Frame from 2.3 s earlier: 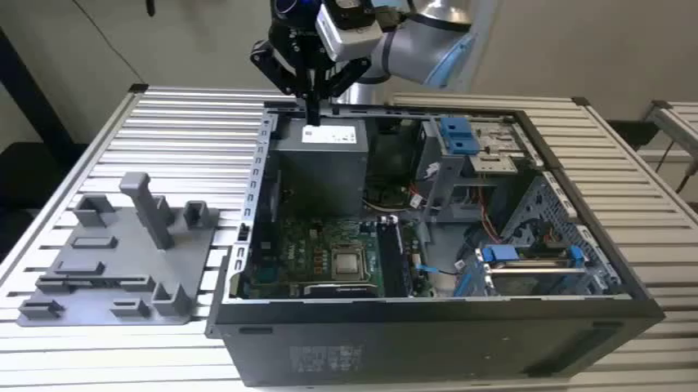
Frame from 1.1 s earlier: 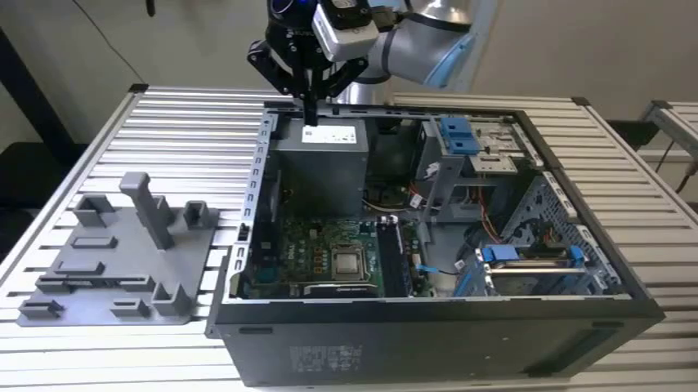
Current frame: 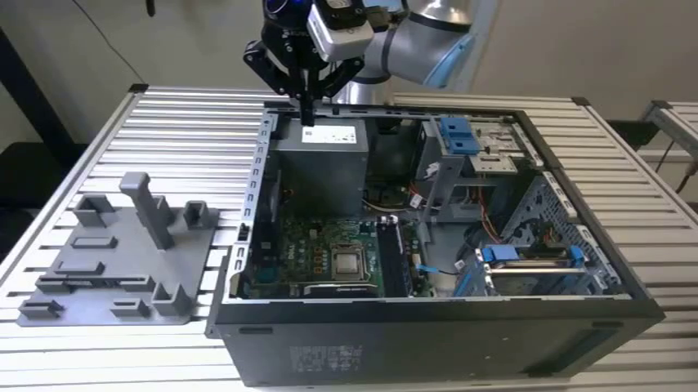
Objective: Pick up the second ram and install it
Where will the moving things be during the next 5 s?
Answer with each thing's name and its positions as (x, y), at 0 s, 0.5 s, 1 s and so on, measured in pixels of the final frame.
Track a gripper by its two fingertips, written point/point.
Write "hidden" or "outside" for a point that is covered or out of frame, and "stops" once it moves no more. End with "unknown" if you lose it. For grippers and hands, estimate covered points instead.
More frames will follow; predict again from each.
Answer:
gripper: (307, 121)/(307, 121) (306, 121)/(306, 121) (306, 121)/(306, 121) (306, 121)/(306, 121) (304, 121)/(303, 121) (299, 121)/(298, 121) (291, 123)/(290, 123) (281, 125)/(281, 125) (273, 126)/(272, 126) (266, 127)/(266, 127) (261, 127)/(260, 127)

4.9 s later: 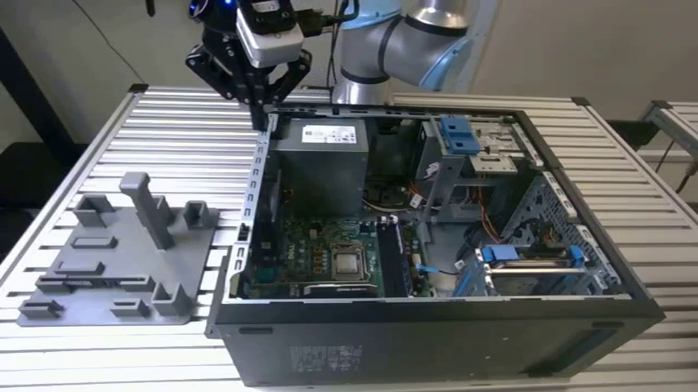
gripper: (262, 127)/(261, 127) (256, 127)/(256, 127) (251, 128)/(251, 128) (247, 128)/(246, 128) (243, 129)/(242, 129) (239, 129)/(239, 129) (236, 129)/(235, 129) (233, 129)/(232, 129) (230, 129)/(229, 129) (226, 129)/(226, 129) (223, 129)/(223, 129)

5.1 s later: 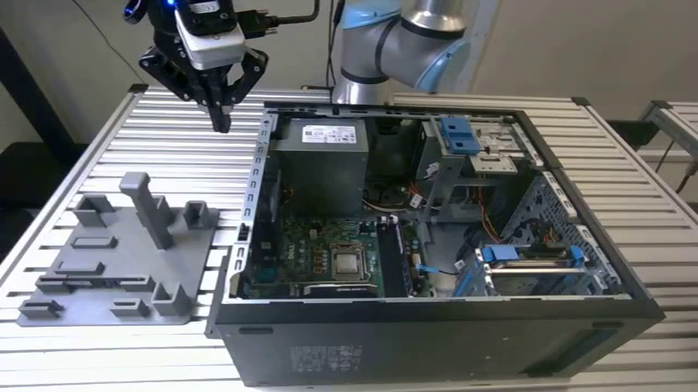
gripper: (223, 129)/(222, 129) (219, 129)/(219, 129) (216, 130)/(215, 130) (210, 130)/(209, 130) (204, 130)/(203, 130) (193, 131)/(193, 131) (174, 132)/(173, 132) (154, 133)/(153, 133) (134, 134)/(134, 134) (114, 135)/(114, 135) (94, 138)/(94, 138)

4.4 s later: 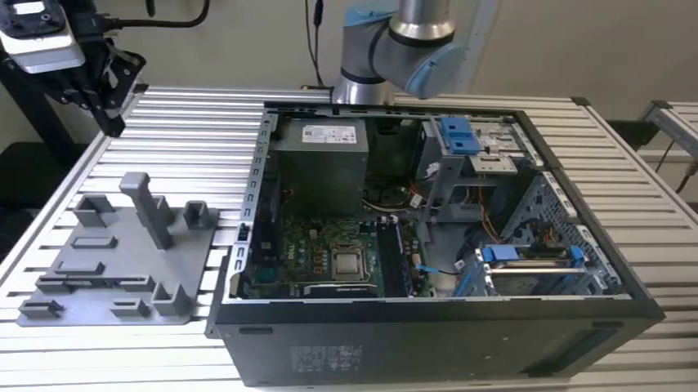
gripper: (118, 135)/(118, 135) (98, 137)/(98, 137) (83, 143)/(82, 143) (73, 155)/(73, 155) (65, 168)/(65, 168) (53, 175)/(53, 175) (49, 179)/(49, 179) stops

